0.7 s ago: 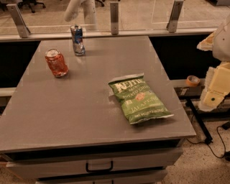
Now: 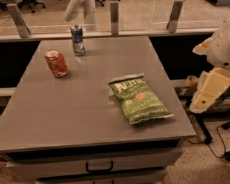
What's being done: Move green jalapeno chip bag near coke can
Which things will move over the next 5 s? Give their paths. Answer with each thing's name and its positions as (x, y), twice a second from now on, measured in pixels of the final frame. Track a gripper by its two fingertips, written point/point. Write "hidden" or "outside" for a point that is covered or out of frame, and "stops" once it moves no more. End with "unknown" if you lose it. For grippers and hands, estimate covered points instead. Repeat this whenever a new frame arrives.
green jalapeno chip bag: (138, 99) (138, 99) (138, 99) (138, 99) (135, 91) (127, 78) (111, 73) (95, 73) (86, 79) (82, 86) (81, 87)
robot gripper: (194, 111)/(193, 51) (176, 116)/(177, 64) (158, 122)/(161, 78) (144, 124)/(149, 88) (141, 108)/(146, 83) (134, 89)/(139, 72) (118, 83)/(123, 66) (102, 83)/(106, 67) (93, 87)/(95, 69) (89, 96)/(90, 66) (101, 98)/(106, 55)

